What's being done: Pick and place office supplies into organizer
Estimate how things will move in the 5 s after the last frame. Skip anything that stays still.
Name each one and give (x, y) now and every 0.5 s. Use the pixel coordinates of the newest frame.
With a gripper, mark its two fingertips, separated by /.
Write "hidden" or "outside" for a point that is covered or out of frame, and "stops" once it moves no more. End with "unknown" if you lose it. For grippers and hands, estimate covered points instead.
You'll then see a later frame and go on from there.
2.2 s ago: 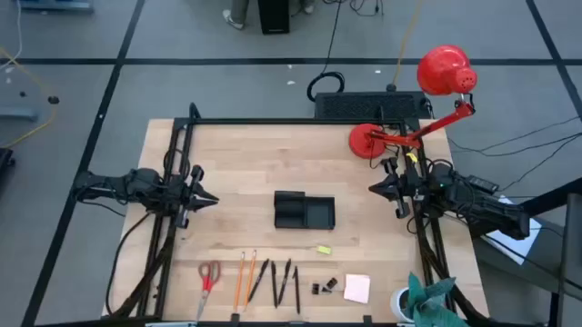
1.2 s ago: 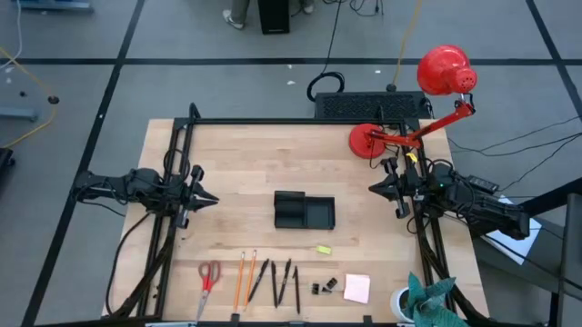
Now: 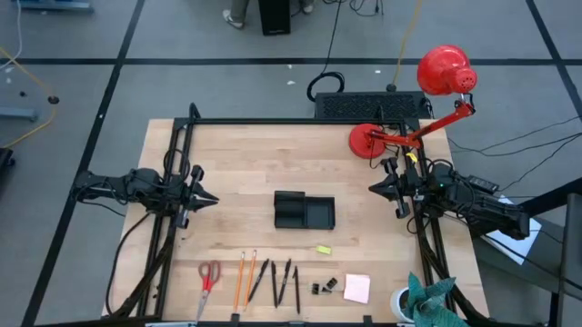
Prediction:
robot's left gripper: (219, 200)/(218, 202) (219, 200)/(218, 202) (219, 200)/(218, 202) (219, 199)/(218, 202) (217, 194)/(217, 196) (229, 187)/(229, 190) (230, 181)/(230, 183) stops
robot's right gripper: (369, 189)/(369, 189) (369, 189)/(369, 189) (369, 189)/(369, 189) (369, 189)/(369, 189) (370, 188)/(370, 188) (371, 185)/(371, 184) (348, 209)/(348, 209) (337, 267)/(337, 267) (333, 277)/(332, 275) (336, 291)/(332, 279) (335, 294)/(330, 283)

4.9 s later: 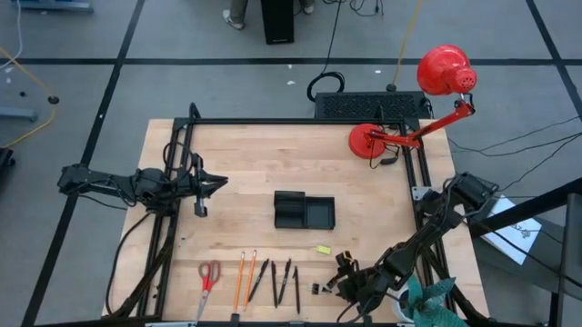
black binder clip: (332, 283) (331, 284) (331, 284) (326, 255) (300, 234) hidden hidden hidden hidden (291, 223) (291, 223)
robot's right gripper: (336, 295)/(331, 283) (334, 291)/(331, 283) (332, 286)/(331, 285) (332, 256)/(332, 256) (301, 231)/(301, 231) (285, 222)/(285, 222) (289, 216)/(289, 216) (290, 215)/(290, 215) (288, 218)/(289, 212) (297, 243)/(296, 234) (314, 280)/(313, 270)

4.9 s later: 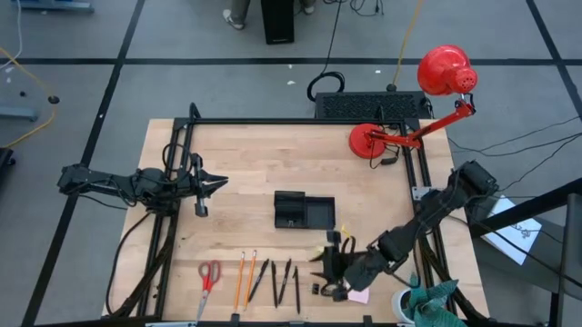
black binder clip: (326, 290) (326, 290) (326, 290) hidden hidden (319, 278) (310, 260) (298, 241) (286, 218) (289, 215) hidden
robot's right gripper: (311, 273)/(310, 263) (323, 292)/(321, 279) (324, 298)/(323, 282) (324, 298)/(324, 283) (323, 290)/(323, 282) (321, 282)/(321, 281) (313, 263)/(313, 262) (296, 247)/(296, 246) (289, 219)/(289, 218) (290, 217)/(290, 215) (289, 220)/(290, 213)

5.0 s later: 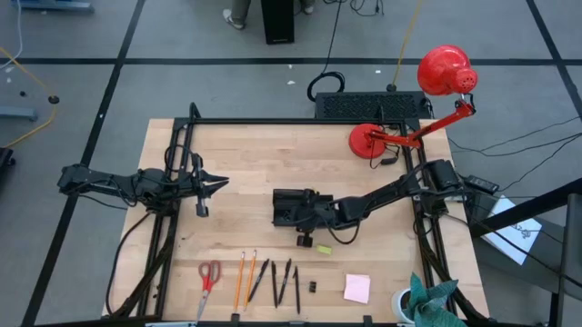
robot's right gripper: (289, 220)/(290, 213) (300, 235)/(300, 227) (316, 254)/(316, 245) (318, 254)/(319, 245) (319, 256)/(321, 244) (324, 253)/(327, 242) (321, 250)/(321, 249) (305, 247)/(305, 247) (309, 258)/(308, 250) (310, 256)/(307, 246) (309, 252)/(308, 248)

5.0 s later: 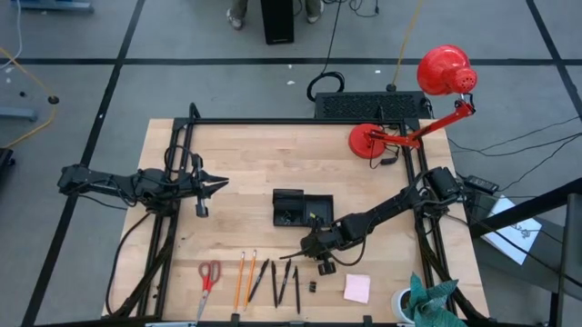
robot's right gripper: (309, 252)/(308, 248) (305, 251)/(304, 248) (295, 237)/(294, 234) (288, 221)/(288, 218) (288, 214)/(288, 211) (291, 213)/(291, 210) (293, 213)/(293, 210) (290, 215)/(291, 207) (290, 235)/(288, 227) (307, 278)/(304, 268) (309, 292)/(305, 283)

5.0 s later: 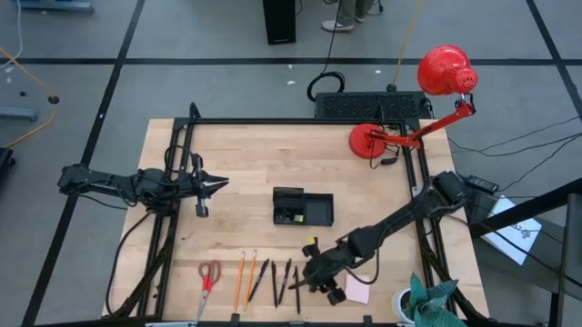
black binder clip: (313, 287) (313, 287) (313, 287) (311, 286) (295, 261) (290, 223) (286, 211) hidden hidden (291, 213) (291, 213)
robot's right gripper: (309, 292)/(305, 283) (309, 289)/(304, 281) (311, 290)/(307, 283) (310, 287)/(310, 286) (297, 261)/(297, 261) (290, 223)/(290, 223) (284, 215)/(284, 215) (286, 214)/(286, 214) (286, 218)/(286, 212) (297, 209)/(297, 205) (334, 204)/(334, 204)

